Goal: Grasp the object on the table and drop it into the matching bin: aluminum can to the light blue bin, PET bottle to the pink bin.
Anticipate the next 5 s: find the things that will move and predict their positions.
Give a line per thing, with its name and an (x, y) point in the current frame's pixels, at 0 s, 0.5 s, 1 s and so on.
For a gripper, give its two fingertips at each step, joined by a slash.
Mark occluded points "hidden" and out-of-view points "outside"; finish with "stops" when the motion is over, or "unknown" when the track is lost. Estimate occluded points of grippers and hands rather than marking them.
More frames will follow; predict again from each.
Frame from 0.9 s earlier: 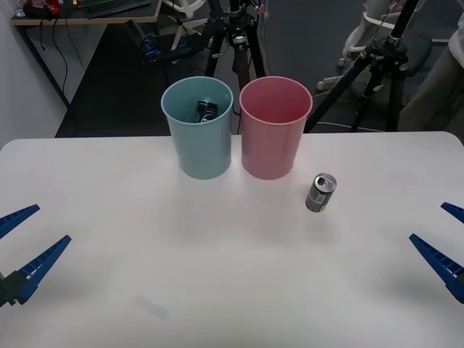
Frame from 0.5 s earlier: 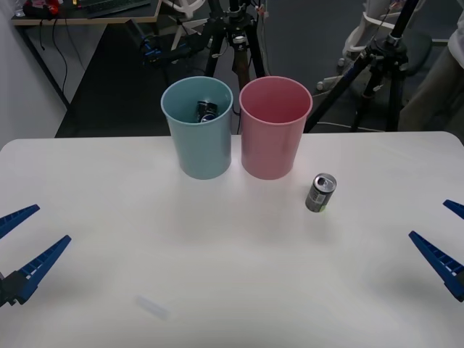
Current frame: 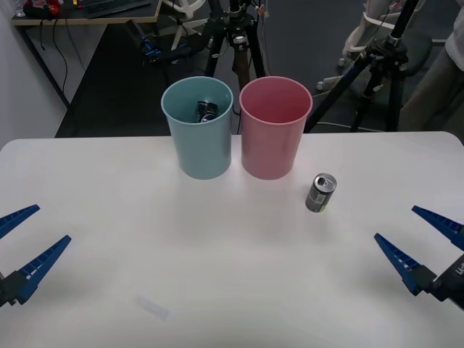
robot's right gripper: (384, 235)/(418, 210) (348, 238)/(386, 214) (322, 226)/(361, 209) (311, 214)/(349, 198) (307, 207)/(344, 193) (300, 199)/(337, 185) (296, 194)/(331, 181) (294, 191)/(327, 179) (307, 186)/(313, 184) (308, 183)/(310, 182) (305, 181)/(308, 179)

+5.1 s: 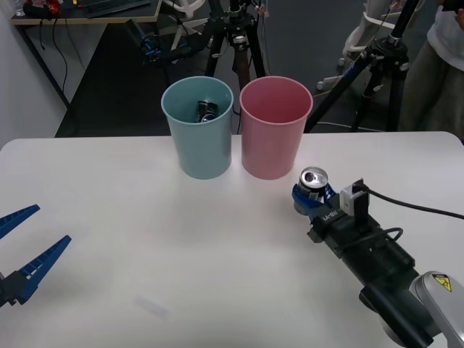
silver aluminum can: (310, 191) (301, 185) (270, 134) (237, 91) (212, 60) (203, 50) (201, 59) (202, 103) (203, 123) stops
robot's right gripper: (301, 182)/(303, 181) (290, 177)/(293, 175) (258, 121)/(261, 119) (224, 78)/(228, 77) (201, 51)/(204, 50) (194, 43)/(197, 42) (193, 47)/(196, 46) (171, 54)/(209, 42) (165, 56)/(210, 41) (186, 68)/(232, 50) (239, 105)/(282, 80)

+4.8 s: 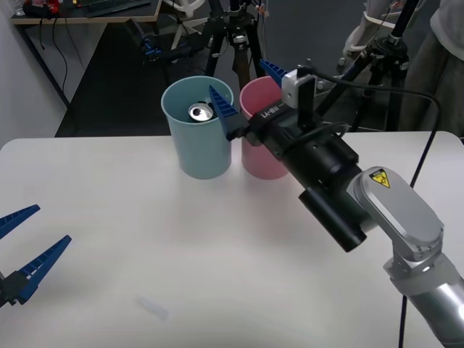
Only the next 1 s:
robot's right gripper: (214, 88)/(260, 66) (279, 136)/(317, 107) (345, 191)/(379, 157)

